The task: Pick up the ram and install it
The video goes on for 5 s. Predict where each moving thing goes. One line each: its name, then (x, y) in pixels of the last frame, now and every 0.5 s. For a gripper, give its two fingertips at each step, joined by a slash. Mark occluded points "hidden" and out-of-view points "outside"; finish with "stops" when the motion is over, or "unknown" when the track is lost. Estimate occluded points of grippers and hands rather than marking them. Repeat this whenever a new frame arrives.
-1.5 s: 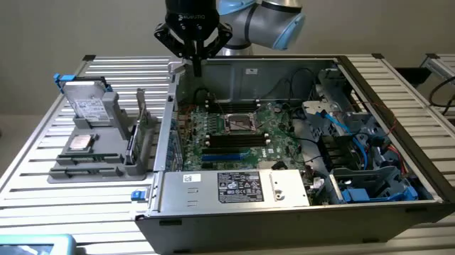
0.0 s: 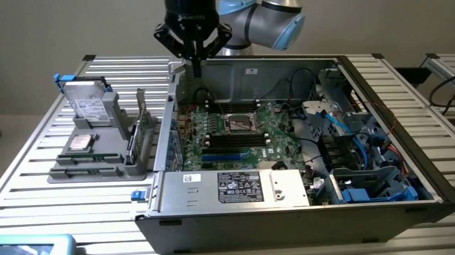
gripper: (197, 74)/(197, 74) (193, 77)/(193, 77) (182, 79)/(181, 79) (170, 81)/(169, 81) (160, 85)/(160, 85) (153, 91)/(153, 91) (145, 97)/(145, 97) (134, 101)/(134, 101) (123, 105)/(123, 105) (114, 109)/(113, 109) (105, 113)/(105, 113)

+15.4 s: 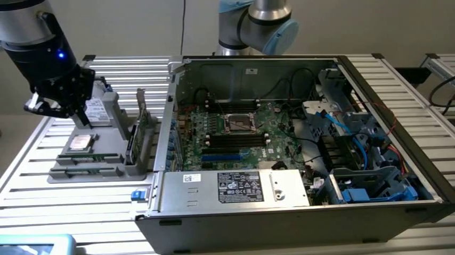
gripper: (82, 123)/(82, 123) (82, 123)/(82, 123) (82, 123)/(82, 124) (82, 124)/(82, 124) (82, 124)/(82, 124) (82, 124)/(82, 124) (83, 122)/(80, 127) (82, 123)/(77, 131) (81, 129)/(77, 137) (80, 137)/(76, 145) (81, 141)/(77, 149)

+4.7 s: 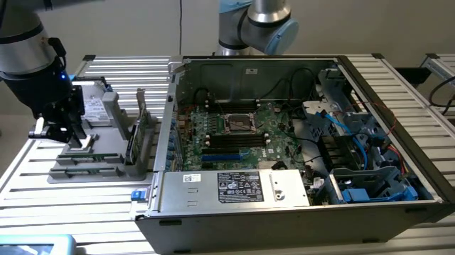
gripper: (80, 139)/(76, 147) (82, 142)/(78, 150) (83, 145)/(79, 154) (84, 148)/(79, 159) (85, 152)/(81, 163) (86, 155)/(82, 166) (88, 158)/(84, 169) (89, 160)/(85, 171) (90, 162)/(87, 174) stops

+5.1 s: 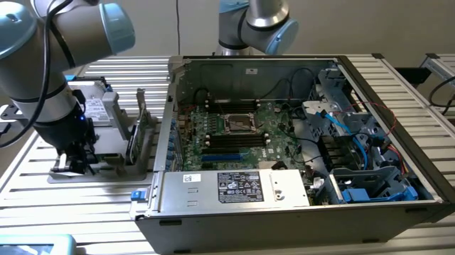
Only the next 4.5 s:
green RAM stick: (85, 172) (85, 172) (85, 172) (85, 171) (80, 165) (75, 159) (70, 152) (67, 146) (68, 140) (71, 132)
gripper: (92, 164)/(89, 175) (92, 164)/(89, 175) (92, 166)/(90, 175) (90, 169)/(89, 170) (86, 163)/(85, 164) (81, 157)/(81, 158) (77, 150)/(76, 151) (75, 144)/(75, 145) (78, 137)/(78, 139) (82, 130)/(81, 131)

